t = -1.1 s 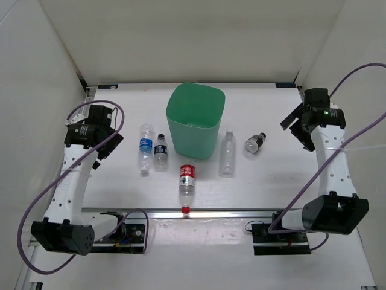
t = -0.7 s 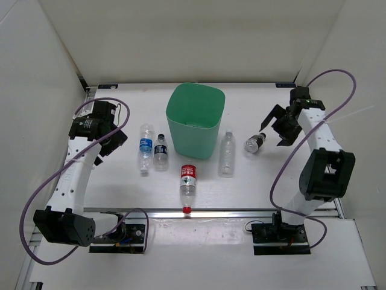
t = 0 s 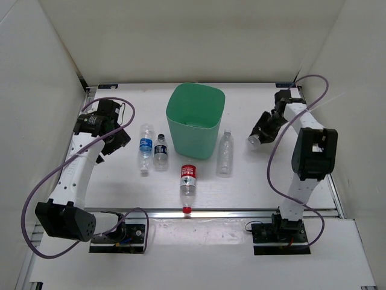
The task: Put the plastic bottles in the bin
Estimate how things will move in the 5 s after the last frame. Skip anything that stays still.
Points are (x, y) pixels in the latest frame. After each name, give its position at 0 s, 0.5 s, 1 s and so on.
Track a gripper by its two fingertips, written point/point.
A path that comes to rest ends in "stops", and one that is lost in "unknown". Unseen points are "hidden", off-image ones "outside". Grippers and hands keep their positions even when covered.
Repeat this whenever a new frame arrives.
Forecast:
small black-capped bottle: (258, 138) (224, 102) (197, 127) (205, 127) hidden hidden (203, 126) (203, 126) (203, 126) (203, 125) (206, 124)
blue-label bottle: (145, 149) (145, 149) (145, 149) (142, 138) (150, 107) (207, 106) (192, 120) (192, 120) (192, 120) (193, 120) (197, 120)
clear unlabelled bottle: (225, 154) (226, 154) (225, 154) (226, 154) (226, 153) (226, 153) (225, 154) (224, 133) (222, 91) (215, 84) (212, 121)
green bin: (195, 121) (195, 121) (196, 121) (197, 121) (197, 121) (197, 120) (197, 120) (197, 120) (197, 120) (198, 120) (203, 120)
robot's left gripper: (103, 159)/(122, 146) (114, 153)/(133, 143) (126, 155)/(144, 147) (138, 155)/(151, 151) (133, 92)/(147, 83) (186, 108)/(208, 105) (107, 113)/(131, 101) (119, 150)/(142, 143) (119, 156)/(139, 149) (132, 151)/(151, 144) (149, 153)/(168, 148)
robot's right gripper: (251, 136)/(259, 143) (211, 64)/(223, 70) (212, 87)/(229, 95) (218, 93)/(237, 99) (219, 101)/(238, 108) (228, 112)/(246, 120) (225, 149)/(242, 158) (221, 159)/(231, 164) (230, 110)/(239, 116) (200, 97)/(219, 102) (222, 99)/(242, 104)

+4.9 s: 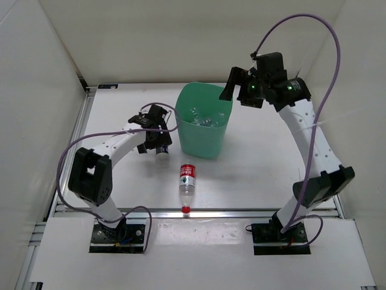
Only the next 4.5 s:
small navy-label bottle: (162, 146) (158, 143) (170, 85) (217, 119) (220, 120) stops
red-label bottle: (187, 185) (187, 185) (187, 185) (187, 185) (187, 185) (185, 183) (188, 173) (202, 87) (210, 88) (210, 103)
robot's left gripper: (147, 151)/(166, 146) (152, 155)/(164, 152) (163, 82)/(178, 76) (155, 107)/(178, 102) (113, 141)/(135, 131) (110, 162)/(132, 152) (111, 165)/(133, 155) (113, 161)/(135, 150) (117, 154)/(138, 144) (111, 157)/(132, 146)
robot's right gripper: (220, 98)/(240, 103) (225, 105)/(245, 110) (229, 108)/(249, 114) (225, 119)/(243, 123) (180, 175)/(198, 168) (177, 183)/(196, 177) (184, 185)/(193, 182) (181, 95)/(192, 93) (195, 97)/(218, 92) (229, 117)/(252, 119)

